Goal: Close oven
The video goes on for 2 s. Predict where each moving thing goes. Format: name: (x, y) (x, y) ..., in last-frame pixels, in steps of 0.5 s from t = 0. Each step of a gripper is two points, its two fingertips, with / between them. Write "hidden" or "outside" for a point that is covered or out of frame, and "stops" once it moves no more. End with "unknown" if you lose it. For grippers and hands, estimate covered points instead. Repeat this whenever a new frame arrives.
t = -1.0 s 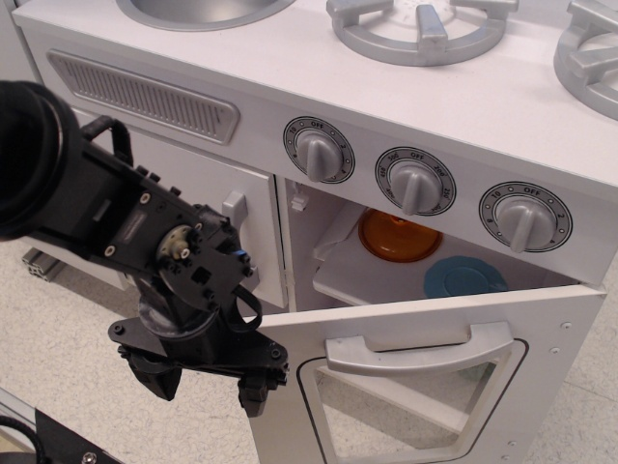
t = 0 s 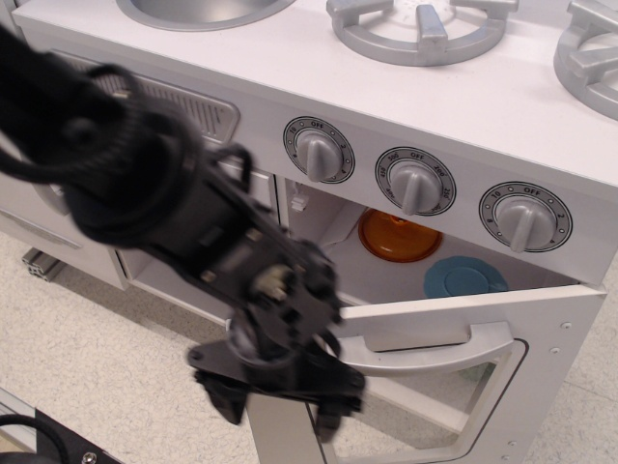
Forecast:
white oven door with window and gray handle: (408, 389) (408, 384) (408, 377) (413, 342) (419, 323)
black robot gripper: (236, 423)/(324, 441) (304, 419)/(392, 429) (343, 406)/(426, 410) (346, 372)/(425, 369) (354, 352)/(431, 341)

